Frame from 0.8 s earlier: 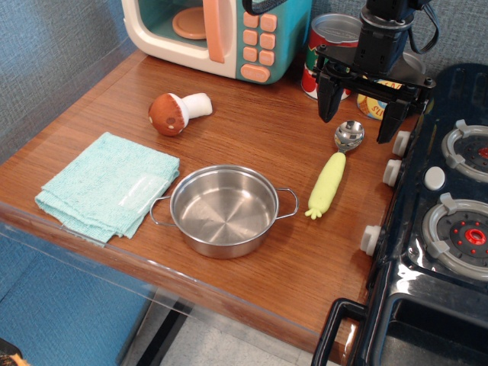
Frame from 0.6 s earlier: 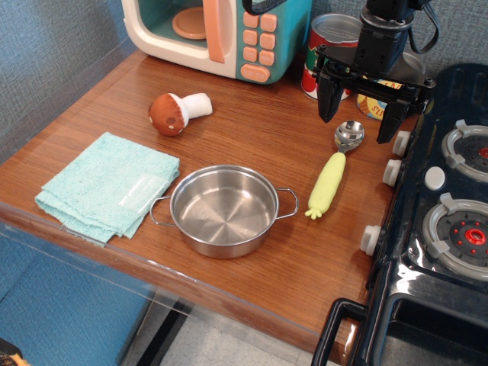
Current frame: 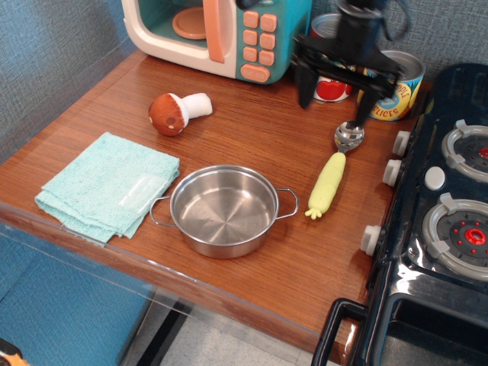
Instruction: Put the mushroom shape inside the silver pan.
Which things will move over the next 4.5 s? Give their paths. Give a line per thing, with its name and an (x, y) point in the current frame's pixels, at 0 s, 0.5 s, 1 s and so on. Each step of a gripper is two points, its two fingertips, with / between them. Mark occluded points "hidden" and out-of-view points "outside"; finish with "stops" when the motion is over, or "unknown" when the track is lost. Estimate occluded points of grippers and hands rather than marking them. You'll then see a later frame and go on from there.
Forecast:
brown and white plush mushroom: (177, 112) (177, 112) (177, 112) (177, 112) (179, 110) (215, 104) (257, 115) (252, 153) (234, 194) (238, 203)
black robot gripper: (303, 106)/(358, 126) (211, 83)/(262, 102) (159, 90)/(209, 104) (146, 106)/(194, 119) (154, 121)/(190, 130) (188, 131)/(220, 139) (223, 152)/(258, 161) (220, 174)/(265, 186) (208, 183)/(266, 200) (202, 184)/(266, 204)

